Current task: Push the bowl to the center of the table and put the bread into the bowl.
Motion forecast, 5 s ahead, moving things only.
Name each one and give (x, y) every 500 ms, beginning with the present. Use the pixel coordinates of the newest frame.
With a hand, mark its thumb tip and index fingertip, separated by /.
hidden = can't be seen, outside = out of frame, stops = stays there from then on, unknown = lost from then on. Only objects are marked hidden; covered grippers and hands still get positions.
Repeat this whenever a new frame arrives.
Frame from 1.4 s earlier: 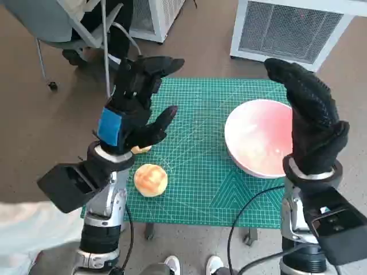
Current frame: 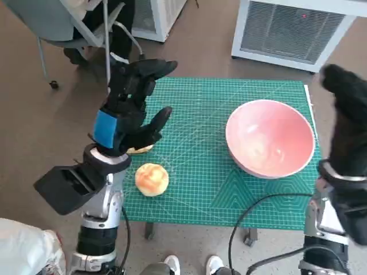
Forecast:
pink bowl: (269, 139) (269, 139) (269, 139) (266, 139) (254, 138) (240, 138) (226, 137) (221, 137) stops
left robot hand: (169, 109)/(175, 64) (167, 108)/(173, 63) (165, 108)/(172, 63) (163, 108)/(169, 63) (158, 110)/(164, 65) (153, 111)/(159, 66) (149, 112)/(152, 68) (143, 120)/(144, 77) (121, 134)/(134, 91) (120, 141)/(136, 102) (121, 143)/(140, 112)
right robot hand: (366, 126)/(327, 69) (361, 125)/(327, 86) (356, 124)/(328, 102) (347, 121)/(323, 114) (322, 115)/(300, 110) (302, 108)/(280, 105) (289, 98)/(267, 96) (295, 84)/(268, 78) (333, 70)/(287, 42) (345, 120)/(277, 57) (350, 144)/(272, 66)

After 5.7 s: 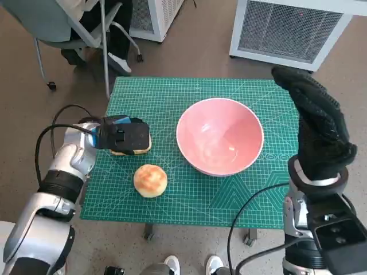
oblong striped bread: (130, 142) (130, 132) (131, 122) (151, 116) (184, 113) (217, 109) (226, 126) (231, 141) (218, 149) stops
left robot hand: (128, 151)/(142, 123) (130, 142)/(144, 115) (132, 133)/(145, 107) (150, 128)/(167, 103) (179, 126)/(203, 100) (208, 124)/(238, 97) (203, 129)/(241, 96) (191, 133)/(233, 96) (152, 142)/(188, 103) (132, 168)/(165, 135) (132, 186)/(165, 154)
right robot hand: (354, 149)/(275, 70) (354, 149)/(275, 71) (354, 149)/(276, 72) (355, 151)/(276, 74) (356, 154)/(278, 76) (357, 157)/(279, 78) (358, 160)/(282, 80) (360, 162)/(285, 82) (364, 164)/(287, 83) (363, 163)/(285, 84) (360, 160)/(283, 84)

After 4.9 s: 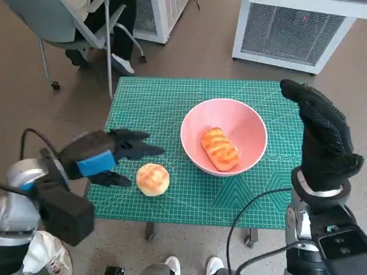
round bread bun: (151, 180) (151, 180) (153, 164) (155, 148) (157, 131) (196, 124) (216, 125) (207, 139) (201, 147) stops
left robot hand: (130, 183)/(163, 151) (143, 196)/(173, 167) (144, 180)/(173, 151) (145, 163)/(173, 135) (147, 147)/(174, 119) (185, 140)/(218, 113) (210, 134)/(246, 103) (213, 127)/(249, 85) (209, 121)/(241, 72) (196, 116)/(217, 67) (182, 111)/(192, 61)
right robot hand: (361, 160)/(283, 84) (360, 158)/(283, 84) (360, 158)/(283, 83) (361, 157)/(283, 83) (362, 157)/(284, 82) (359, 154)/(281, 79) (358, 153)/(281, 77) (361, 153)/(286, 77) (364, 147)/(289, 72) (364, 133)/(288, 59) (364, 119)/(287, 45)

